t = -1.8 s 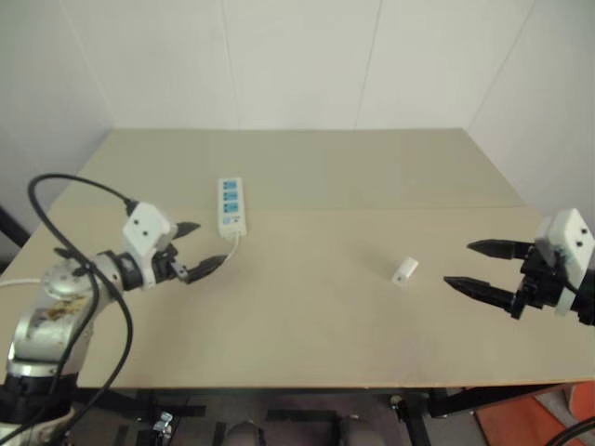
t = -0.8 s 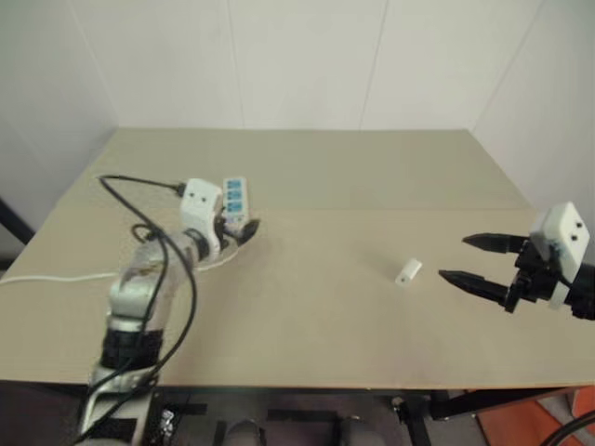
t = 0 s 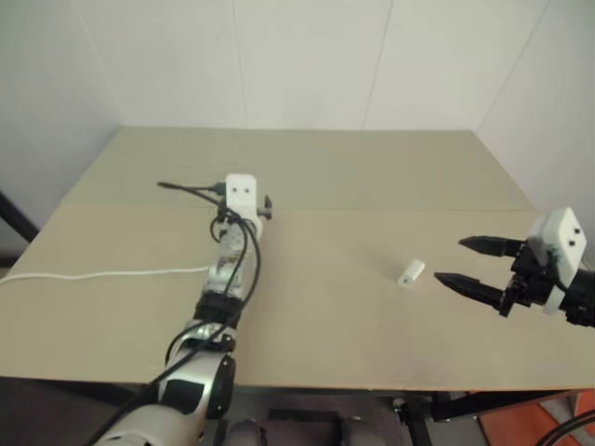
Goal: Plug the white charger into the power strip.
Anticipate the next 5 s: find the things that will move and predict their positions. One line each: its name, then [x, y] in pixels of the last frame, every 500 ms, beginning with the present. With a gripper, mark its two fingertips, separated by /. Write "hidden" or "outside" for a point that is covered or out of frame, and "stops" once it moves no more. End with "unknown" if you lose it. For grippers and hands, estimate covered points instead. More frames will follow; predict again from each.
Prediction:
white power strip with blue sockets: hidden [240, 206] [241, 206] [242, 206] [270, 231] [316, 272] [316, 288] [316, 296] [316, 303] stops
left gripper: [225, 195]/[268, 195] [213, 207]/[254, 207] [218, 213]/[255, 213] [224, 219]/[257, 219] [245, 234]/[269, 248] [278, 256]/[287, 292] [281, 269]/[287, 305] [282, 277]/[287, 313] [284, 283]/[288, 320] [282, 285]/[287, 321] [280, 288]/[286, 325]
right gripper: [457, 242]/[433, 274] [457, 244]/[432, 277] [457, 242]/[432, 274] [457, 239]/[432, 271] [459, 237]/[433, 270] [462, 235]/[437, 269] [439, 240]/[431, 273] [410, 250]/[422, 281] [388, 259]/[416, 288] [383, 269]/[413, 295] [388, 273]/[412, 289]

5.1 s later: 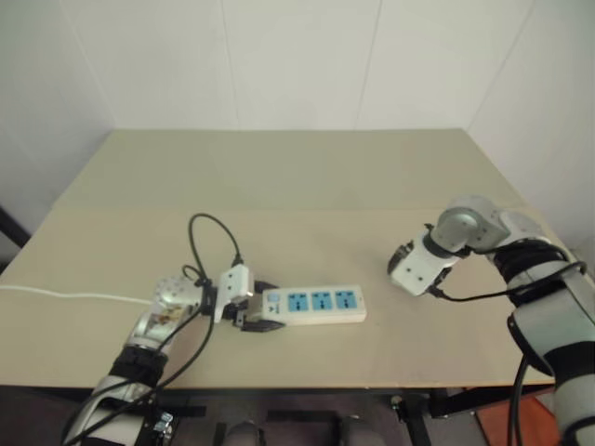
white charger: hidden hidden [367, 238] [335, 252] [309, 281] [302, 283] [301, 281] [301, 281] [300, 283] stops
right gripper: [389, 273]/[412, 288] [397, 269]/[409, 280] [364, 235]/[364, 253] [329, 237]/[321, 250] [302, 266]/[295, 281] [295, 269]/[288, 284] [294, 266]/[287, 281] [294, 266]/[287, 281] [292, 269]/[286, 284] [293, 270]/[286, 286] [292, 273]/[286, 289]

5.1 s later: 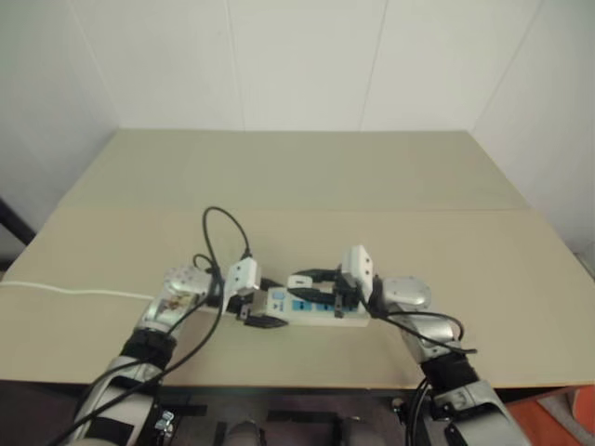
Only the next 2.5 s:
right gripper: [292, 274]/[286, 290] [293, 276]/[287, 293] [290, 277]/[284, 294] [288, 276]/[283, 293] [290, 277]/[284, 295] [291, 276]/[288, 310]

